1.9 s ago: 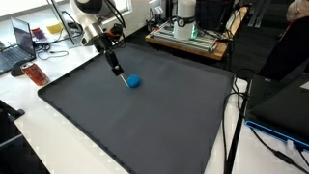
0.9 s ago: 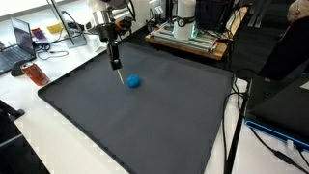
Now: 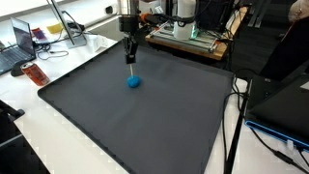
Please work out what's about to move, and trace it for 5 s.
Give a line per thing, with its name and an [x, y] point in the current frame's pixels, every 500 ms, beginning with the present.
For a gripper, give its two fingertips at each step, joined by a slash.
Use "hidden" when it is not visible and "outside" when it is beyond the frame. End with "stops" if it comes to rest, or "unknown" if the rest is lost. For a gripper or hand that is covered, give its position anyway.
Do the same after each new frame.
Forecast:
thin wooden stick: [131, 70] [126, 67] [132, 64] [139, 62] [144, 59] [145, 62] [142, 62] [140, 63] [139, 67] [138, 70] [138, 73]
gripper: [130, 62]/[131, 63] [126, 59]/[127, 60] [139, 50]/[140, 51] [143, 46]/[145, 47] [143, 51]/[145, 52] [144, 55]/[145, 55] [140, 54]/[141, 54] [139, 55]/[140, 56] [137, 60]/[138, 60] [136, 63]/[137, 63] [136, 66]/[137, 67]

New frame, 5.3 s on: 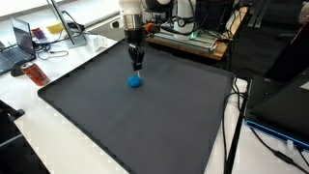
thin wooden stick: [139, 74] [139, 76] [140, 77] [140, 78] [140, 76] [139, 72] [138, 69] [137, 65] [136, 60] [137, 56] [141, 53]
gripper: [137, 69]/[138, 70] [137, 71]/[138, 72] [138, 72]/[139, 73] [138, 72]/[139, 73] [138, 70]/[139, 71] [137, 66]/[138, 67] [136, 62]/[137, 63] [135, 57]/[136, 58] [134, 52]/[135, 53] [136, 48]/[138, 49] [141, 44]/[143, 46]

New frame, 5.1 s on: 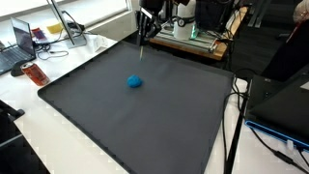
thin wooden stick: [141, 53] [143, 54] [143, 57] [140, 62] [137, 67] [136, 73] [138, 78] [139, 83] [141, 84] [143, 81] [146, 79]
gripper: [141, 43]/[143, 45] [144, 45]/[146, 46] [145, 47]/[146, 49] [145, 50]/[147, 53] [142, 58]/[143, 61] [136, 68]/[137, 71] [141, 76]/[143, 79] [145, 79]/[146, 82] [146, 82]/[147, 84] [148, 80]/[149, 82] [152, 74]/[153, 76]

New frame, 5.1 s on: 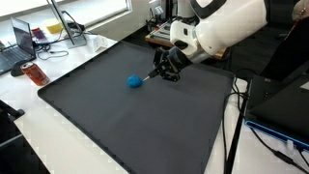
thin wooden stick: [146, 78] [146, 80] [145, 80] [144, 80] [144, 80] [144, 80] [143, 78] [142, 78] [142, 78] [142, 77] [139, 73]
gripper: [152, 73]/[154, 76] [151, 73]/[152, 76] [148, 73]/[150, 75] [147, 73]/[149, 75] [147, 73]/[149, 74] [146, 72]/[147, 73] [144, 70]/[146, 72] [143, 69]/[145, 70] [144, 70]/[146, 70] [142, 68]/[144, 69] [140, 64]/[142, 64]

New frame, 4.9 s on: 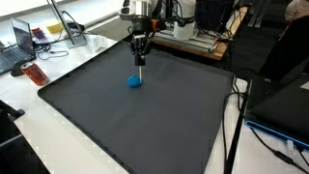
thin wooden stick: [140, 73] [135, 72] [131, 71] [128, 73] [124, 73] [119, 73] [117, 70] [120, 70] [124, 74] [126, 76] [128, 77]
gripper: [140, 65]/[142, 65] [136, 62]/[137, 62] [131, 64]/[132, 64] [129, 65]/[130, 65] [124, 65]/[125, 65] [118, 65]/[119, 66] [116, 62]/[117, 63] [118, 61]/[120, 62] [123, 67]/[125, 68] [125, 69]/[127, 70] [127, 71]/[128, 72]

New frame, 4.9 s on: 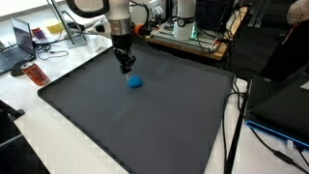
thin wooden stick: [127, 77] [128, 79] [128, 79] [128, 79] [129, 77] [131, 74] [132, 70] [132, 66] [128, 63] [125, 61] [121, 63]
gripper: [127, 70]/[128, 72] [127, 72]/[129, 73] [127, 73]/[128, 74] [127, 73]/[129, 74] [128, 72]/[130, 73] [130, 68]/[132, 69] [131, 62]/[133, 63] [131, 58]/[133, 59] [127, 53]/[129, 54] [123, 52]/[124, 53] [118, 54]/[119, 54]

